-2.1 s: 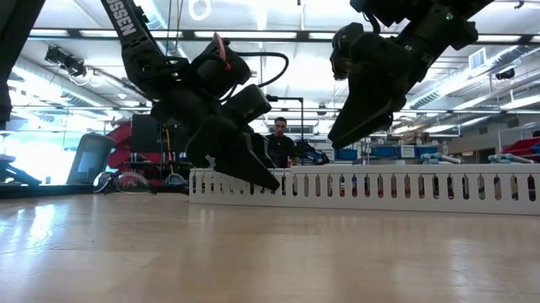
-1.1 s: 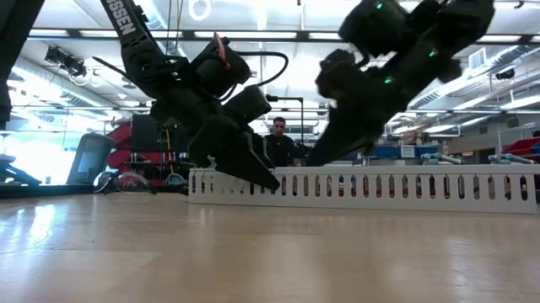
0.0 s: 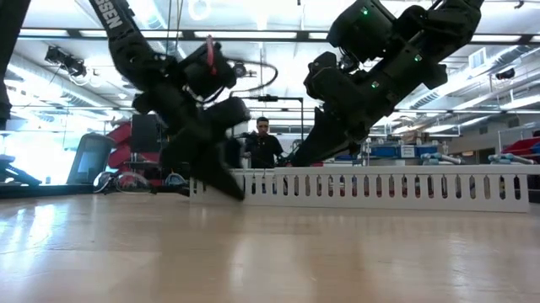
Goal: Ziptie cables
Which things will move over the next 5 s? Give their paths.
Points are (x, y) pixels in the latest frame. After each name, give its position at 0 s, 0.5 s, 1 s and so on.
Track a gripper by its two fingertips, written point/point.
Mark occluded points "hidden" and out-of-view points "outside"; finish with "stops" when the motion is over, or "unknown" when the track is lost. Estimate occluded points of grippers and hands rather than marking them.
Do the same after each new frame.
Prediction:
robot's left gripper: (256, 190)/(245, 195) (248, 197)/(239, 201) (249, 196)/(240, 199) (248, 197)/(240, 200) (248, 197)/(240, 200) (252, 193)/(246, 195) (264, 181)/(258, 182) (264, 186)/(258, 188) stops
robot's right gripper: (302, 177)/(302, 177) (302, 177)/(302, 177) (300, 175)/(300, 175) (339, 154)/(339, 154) (319, 182)/(319, 182) (303, 174)/(303, 174) (304, 175)/(304, 175) (304, 175)/(304, 175) (303, 163)/(303, 163) (366, 168)/(366, 168) (314, 178)/(314, 178)

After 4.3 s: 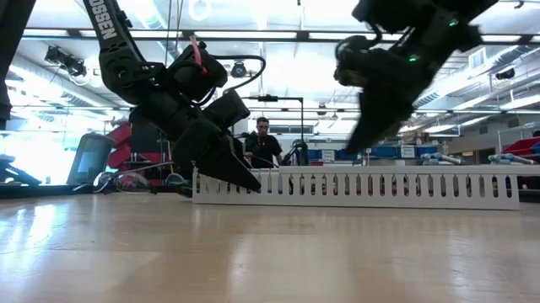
white slotted cable duct: (350, 188) (347, 188) (343, 188) (341, 188) stops
long white duct cover: (408, 169) (403, 169) (397, 170) (392, 170) (392, 170) (391, 171) (391, 171) (391, 171) (390, 171) (385, 170) (381, 170)
robot's left gripper: (263, 187)/(258, 188) (263, 188)/(258, 189) (263, 187)/(257, 188) (256, 185)/(250, 187) (257, 186)/(248, 184) (237, 192)/(226, 192) (229, 186)/(219, 184) (235, 185)/(227, 185) stops
robot's right gripper: (341, 154)/(341, 154) (315, 180)/(315, 180) (315, 179)/(315, 179) (315, 179)/(315, 179) (315, 180)/(315, 180) (315, 180)/(315, 180) (315, 180)/(315, 180) (315, 179)/(315, 179) (310, 168)/(310, 168) (369, 151)/(369, 151) (324, 180)/(324, 180)

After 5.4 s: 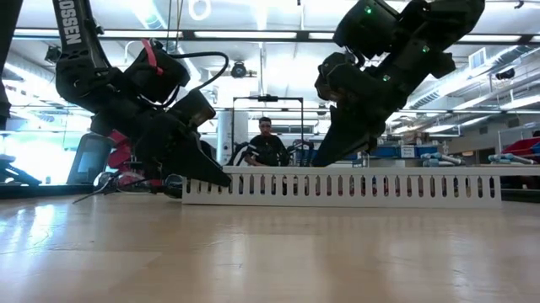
long white duct cover: (381, 170) (380, 170) (381, 171) (380, 171) (379, 171) (378, 171) (378, 171) (377, 170) (361, 170) (351, 170) (351, 170)
robot's left gripper: (236, 184)/(230, 182) (235, 185)/(231, 182) (235, 185)/(232, 184) (237, 183)/(230, 181) (216, 186)/(204, 183) (215, 191)/(204, 189) (214, 191)/(205, 189) stops
robot's right gripper: (323, 179)/(323, 179) (321, 178)/(321, 178) (320, 178)/(320, 178) (320, 177)/(320, 177) (320, 177)/(320, 177) (319, 176)/(319, 176) (317, 174)/(317, 174) (369, 148)/(369, 148) (322, 176)/(322, 176) stops

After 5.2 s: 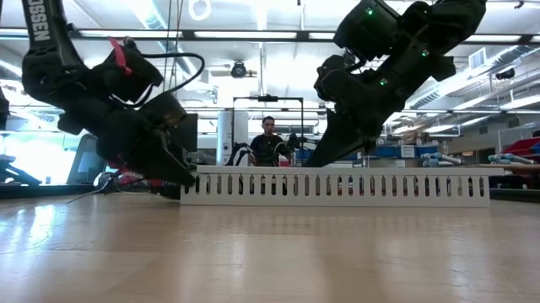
long white duct cover: (351, 170) (352, 170) (352, 170) (350, 170) (346, 170) (342, 170) stops
robot's left gripper: (205, 187)/(195, 183) (201, 188)/(191, 185) (201, 188)/(192, 185) (201, 188)/(192, 186) (200, 189)/(192, 186) (200, 189)/(192, 185) (200, 189)/(192, 186) (200, 189)/(193, 185) (200, 191)/(194, 187) (198, 179)/(189, 171) (181, 148)/(179, 141)
robot's right gripper: (319, 177)/(319, 177) (318, 176)/(318, 176) (318, 171)/(318, 171) (371, 138)/(371, 138) (329, 174)/(329, 174) (309, 156)/(309, 156) (316, 173)/(316, 173) (306, 165)/(306, 165) (306, 165)/(306, 165) (307, 133)/(307, 133) (332, 118)/(332, 118)

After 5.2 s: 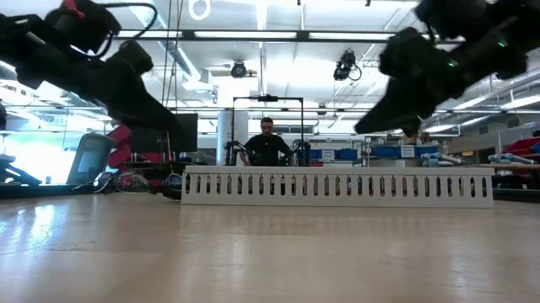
robot's left gripper: (180, 131)/(178, 122) (167, 108)/(163, 95) (156, 104)/(150, 90) (152, 94)/(147, 80) (152, 95)/(148, 82) (152, 88)/(149, 74) stops
robot's right gripper: (352, 127)/(352, 127) (387, 105)/(387, 105) (402, 100)/(402, 100) (416, 97)/(416, 97) (418, 87)/(418, 87) stops

